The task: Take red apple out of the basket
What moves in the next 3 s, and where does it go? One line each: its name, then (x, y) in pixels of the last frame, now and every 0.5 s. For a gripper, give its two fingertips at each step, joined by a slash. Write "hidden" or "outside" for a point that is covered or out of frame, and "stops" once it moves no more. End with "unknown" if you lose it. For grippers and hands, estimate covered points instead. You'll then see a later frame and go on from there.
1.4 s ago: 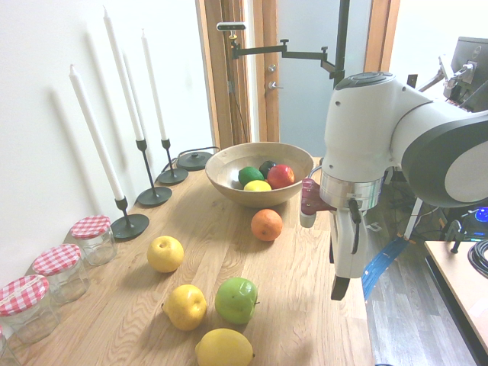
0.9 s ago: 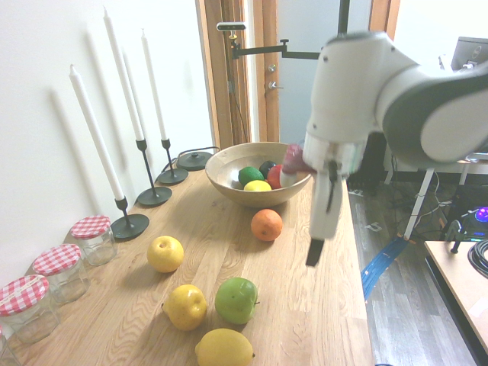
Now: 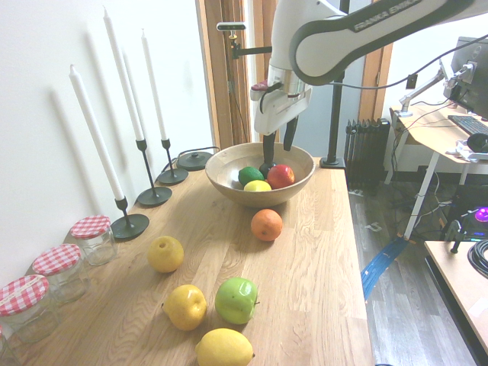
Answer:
red apple: (281, 177) (279, 179) (279, 179) (278, 179) (265, 171) (249, 162) (249, 215)
robot gripper: (268, 164)/(287, 150) (266, 182)/(285, 167) (266, 191)/(286, 176) (266, 192)/(283, 178) (252, 184)/(270, 169) (235, 174)/(254, 157) (237, 231)/(253, 207)

